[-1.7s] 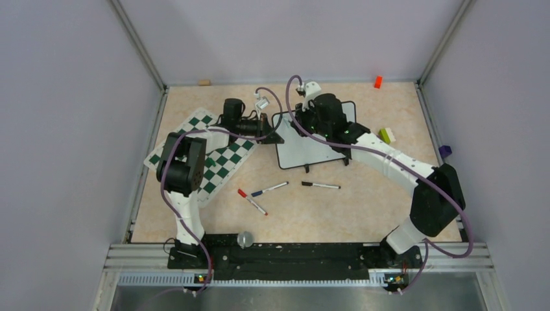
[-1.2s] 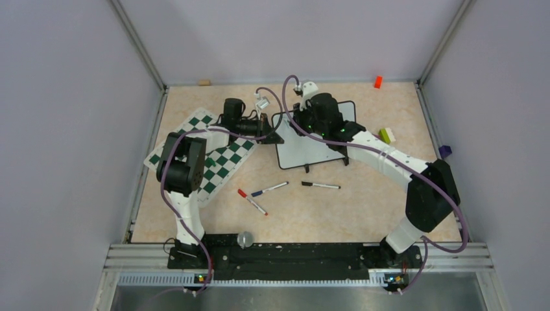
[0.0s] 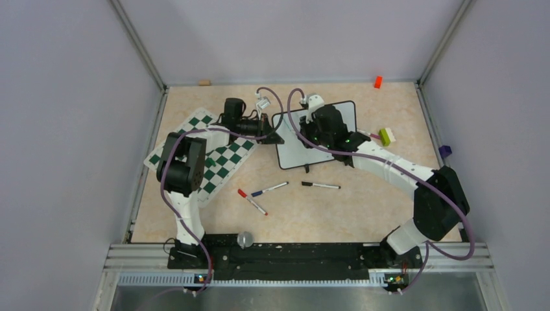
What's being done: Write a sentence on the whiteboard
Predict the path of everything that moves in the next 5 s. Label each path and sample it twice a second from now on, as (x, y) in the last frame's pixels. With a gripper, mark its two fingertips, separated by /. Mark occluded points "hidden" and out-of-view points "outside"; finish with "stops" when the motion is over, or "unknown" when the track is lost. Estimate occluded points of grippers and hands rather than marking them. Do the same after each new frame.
green marker: (301, 136) (298, 130) (297, 129) (298, 128) (301, 127) (301, 125) (300, 126) (303, 131) (311, 131) (315, 131) (315, 130)
robot's right gripper: (298, 136)/(300, 135) (294, 127)/(296, 126) (294, 128)/(296, 127) (298, 126)/(300, 126) (300, 124)/(302, 124) (299, 122)/(301, 121) (298, 122)/(300, 122) (303, 131)/(304, 130) (306, 129)/(308, 129) (313, 130)/(315, 130) (311, 126)/(313, 126)

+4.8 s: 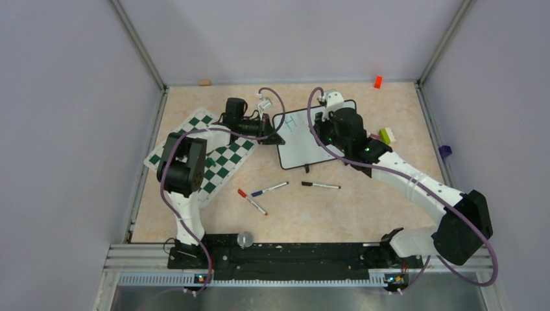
green marker: (316, 131) (315, 129) (310, 128) (308, 129) (308, 128) (306, 126) (306, 128) (308, 128) (309, 124) (311, 123) (314, 121)

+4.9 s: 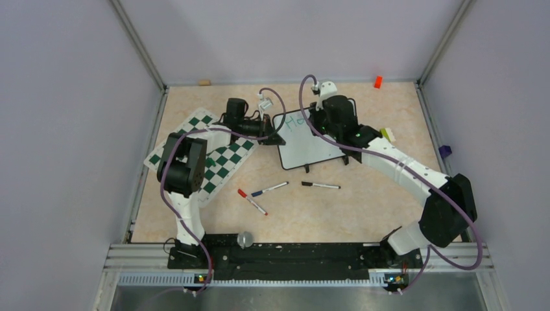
green marker: (313, 122) (317, 122) (316, 123) (316, 127) (317, 132) (317, 127) (317, 123) (317, 122) (318, 124) (317, 127) (324, 125)
robot's right gripper: (308, 120)/(310, 120) (314, 121)/(316, 121) (313, 124)/(315, 123) (316, 134)/(318, 134) (315, 137)/(317, 136) (314, 125)/(316, 125) (313, 121)/(315, 121) (315, 122)/(317, 122) (316, 123)/(318, 122) (315, 127)/(317, 127) (319, 126)/(321, 125)

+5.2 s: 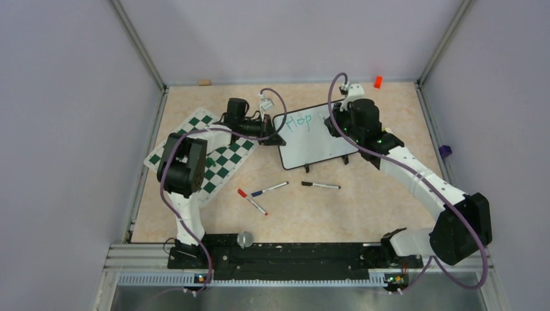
green marker: (329, 123) (326, 126) (324, 126) (325, 124) (327, 122) (325, 121) (324, 124) (328, 127) (335, 128) (338, 131) (339, 132)
robot's right gripper: (326, 121)/(328, 121) (322, 126)/(324, 126) (322, 126)/(324, 126) (323, 124)/(325, 123) (325, 123)/(327, 123) (323, 120)/(325, 119) (320, 123)/(322, 123) (326, 127)/(328, 126) (334, 123)/(336, 123) (335, 127)/(337, 127) (340, 130)/(342, 129)

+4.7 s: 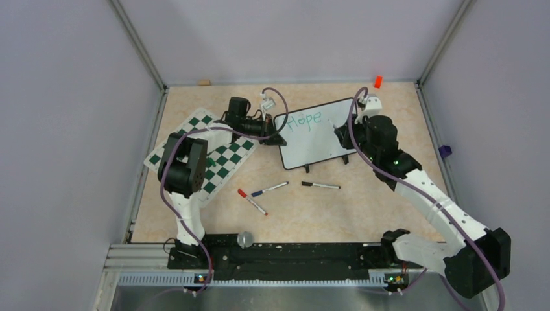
green marker: (339, 132) (339, 131) (337, 125) (337, 121) (337, 119) (337, 117) (337, 117) (338, 117) (340, 116) (340, 119) (339, 121)
robot's right gripper: (337, 129)/(339, 129) (339, 129)/(341, 129) (335, 124)/(337, 124) (334, 119)/(336, 119) (337, 118)/(338, 118) (335, 116)/(337, 116) (335, 116)/(337, 116) (335, 116)/(337, 116) (338, 113)/(340, 114) (338, 121)/(340, 121) (338, 123)/(340, 123)

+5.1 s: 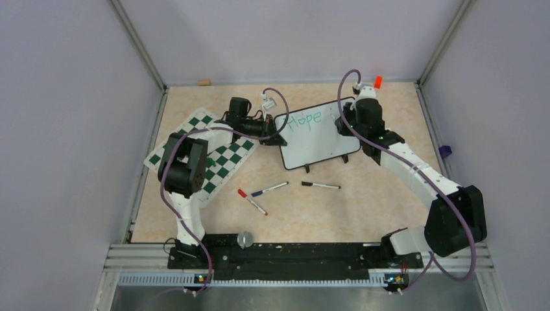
green marker: (339, 122) (339, 124) (339, 126) (341, 121) (342, 119) (341, 120) (341, 123) (343, 121) (345, 120) (345, 125) (351, 116)
robot's right gripper: (337, 121)/(339, 122) (337, 122)/(339, 122) (337, 126)/(339, 126) (339, 120)/(341, 120) (340, 118)/(342, 118) (340, 118)/(342, 118) (340, 126)/(342, 126) (341, 118)/(343, 119) (343, 118)/(345, 118) (344, 125)/(346, 125) (348, 113)/(350, 114)

